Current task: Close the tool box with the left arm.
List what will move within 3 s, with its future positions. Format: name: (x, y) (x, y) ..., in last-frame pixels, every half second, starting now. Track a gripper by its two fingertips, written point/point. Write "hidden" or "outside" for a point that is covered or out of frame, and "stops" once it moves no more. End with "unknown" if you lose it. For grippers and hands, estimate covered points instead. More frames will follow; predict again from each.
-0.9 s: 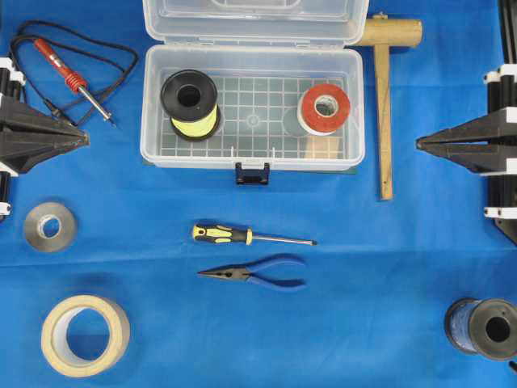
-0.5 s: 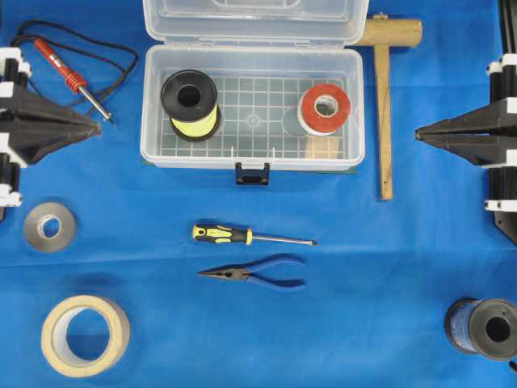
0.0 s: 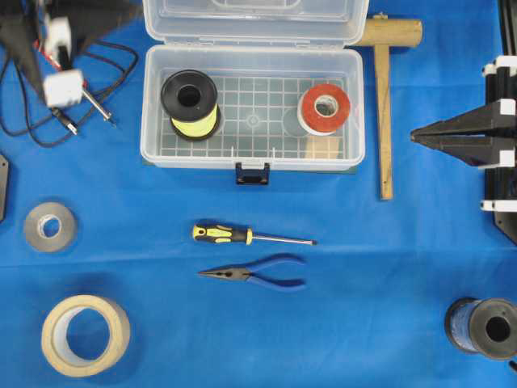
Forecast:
translucent plastic toolbox lid: (255, 19) (255, 19) (255, 19) (255, 19) (256, 23) (257, 45) (258, 61)
left gripper: (143, 7)/(143, 12) outside outside outside outside outside (184, 148)/(183, 152)
right gripper: (410, 133)/(410, 138) (402, 137)/(402, 142) (399, 137)/(399, 142) (396, 137)/(396, 142) stops

